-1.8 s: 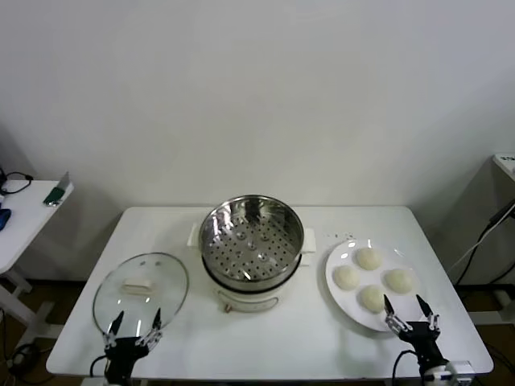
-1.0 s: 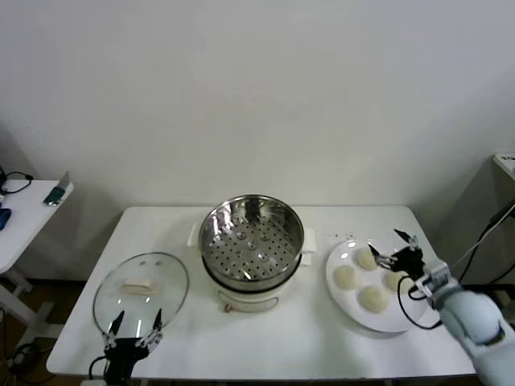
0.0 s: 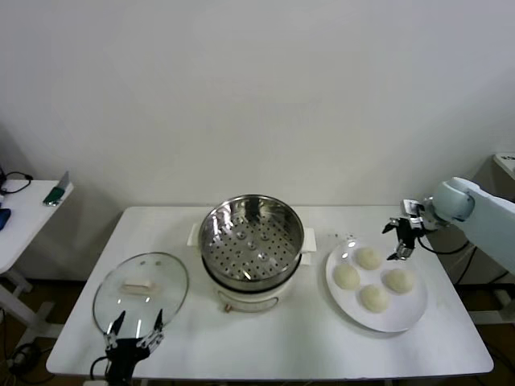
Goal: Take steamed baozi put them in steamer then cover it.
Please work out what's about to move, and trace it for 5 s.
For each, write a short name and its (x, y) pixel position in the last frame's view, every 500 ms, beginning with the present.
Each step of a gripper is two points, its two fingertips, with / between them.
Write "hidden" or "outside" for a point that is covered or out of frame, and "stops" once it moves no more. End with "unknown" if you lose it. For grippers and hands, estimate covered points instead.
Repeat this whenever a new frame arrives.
white baozi: (368, 258) (368, 258) (368, 258) (365, 256) (341, 211) (289, 205) (259, 215) (253, 222) stops
robot's right gripper: (384, 237)/(387, 263) (373, 245)/(376, 269) (372, 248)/(375, 271) (370, 246)/(373, 266) (329, 192)/(341, 213) (259, 196)/(284, 208) (246, 216)/(270, 222) (238, 218)/(266, 225) (266, 183)/(295, 197) (346, 215)/(362, 243) (360, 255)/(369, 283)

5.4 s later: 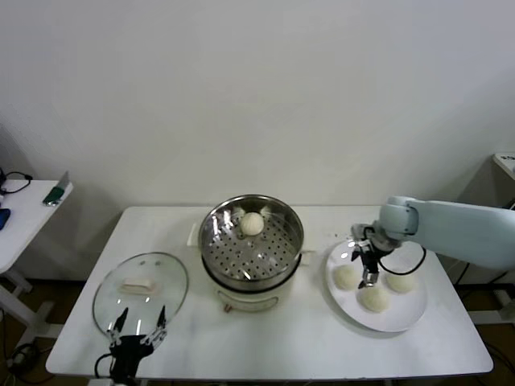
white baozi: (346, 277) (345, 276) (347, 267) (332, 204) (268, 211) (236, 233) (228, 241) stops
robot's right gripper: (353, 262)/(359, 289) (348, 264)/(351, 286) (351, 252)/(355, 272) (322, 188)/(325, 210) (257, 203)/(260, 225) (235, 224)/(238, 245) (226, 226)/(230, 252) (275, 209)/(283, 236) (364, 240)/(375, 269) (387, 275)/(396, 305) (376, 280)/(382, 310)

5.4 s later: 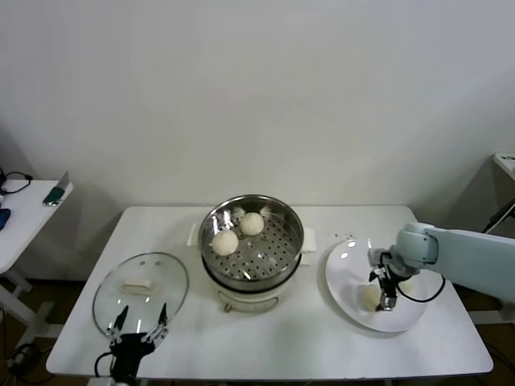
white baozi: (373, 298) (364, 271) (348, 229) (281, 230) (252, 265) (250, 266) stops
robot's right gripper: (373, 282)/(379, 312) (372, 282)/(378, 304) (335, 216)/(350, 236) (266, 232)/(291, 243) (240, 265)/(265, 270) (232, 261)/(264, 267) (279, 215)/(310, 229) (373, 221)/(391, 248) (403, 255)/(414, 283) (403, 265)/(410, 292) (401, 269)/(406, 291)

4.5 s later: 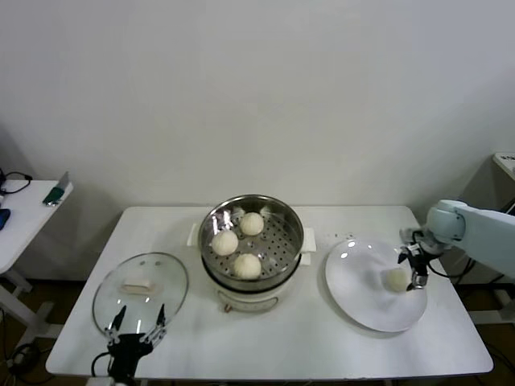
white baozi: (399, 281) (396, 271) (357, 239) (302, 210) (278, 232) (275, 242) stops
robot's left gripper: (124, 305)/(161, 303) (123, 305)/(161, 303) (125, 301)/(162, 300) (126, 298)/(164, 297) (125, 299)/(162, 298) (124, 299)/(162, 298) (123, 298)/(161, 297) (122, 291)/(159, 289) (116, 277)/(154, 278) (102, 280)/(142, 285) (96, 279)/(125, 292)
robot's right gripper: (403, 265)/(410, 292) (401, 269)/(406, 291) (364, 212)/(369, 235) (299, 201)/(306, 225) (283, 223)/(288, 246) (279, 231)/(284, 257) (282, 211)/(287, 239) (300, 165)/(289, 191) (331, 166)/(310, 185) (375, 227)/(349, 237) (401, 270)/(371, 274)

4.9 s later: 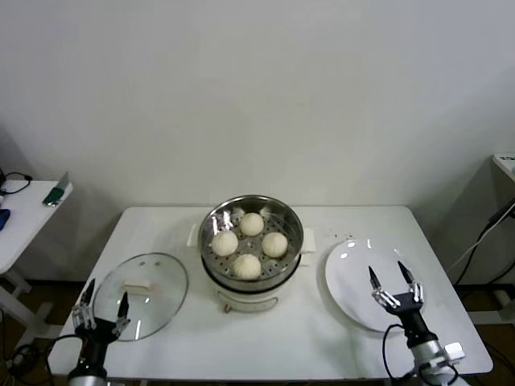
glass lid with white handle: (140, 296) (140, 296) (140, 296) (140, 296) (136, 294) (130, 273) (145, 235) (201, 232) (249, 231) (258, 235) (253, 236)
robot's left gripper: (92, 280)/(126, 291) (113, 281)/(129, 295) (124, 274)/(134, 289) (128, 272)/(133, 280) (130, 278)/(130, 279) (115, 257)/(117, 259) (121, 209)/(123, 211) (182, 198)/(183, 200) (235, 203)/(236, 205) (249, 208)/(250, 210) (245, 210)/(246, 211)
robot's right gripper: (399, 263)/(369, 267) (405, 287)/(374, 289) (414, 296)/(381, 296) (413, 298)/(381, 297) (415, 296)/(383, 295) (417, 297)/(384, 296) (417, 294)/(383, 293) (415, 291)/(381, 289) (421, 287)/(387, 284) (429, 287)/(394, 283) (432, 289)/(397, 285)

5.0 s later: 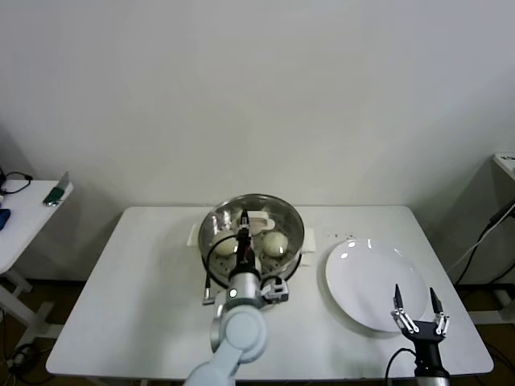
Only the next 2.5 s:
robot's left gripper: (245, 210)/(246, 211) (244, 211)/(244, 213) (244, 211)/(244, 215) (238, 205)/(243, 223) (197, 198)/(219, 220) (134, 232)/(170, 243)
robot's right gripper: (432, 289)/(397, 285) (435, 290)/(400, 284) (434, 290)/(399, 284) (428, 289)/(393, 284) (427, 287)/(393, 281) (419, 290)/(384, 286)

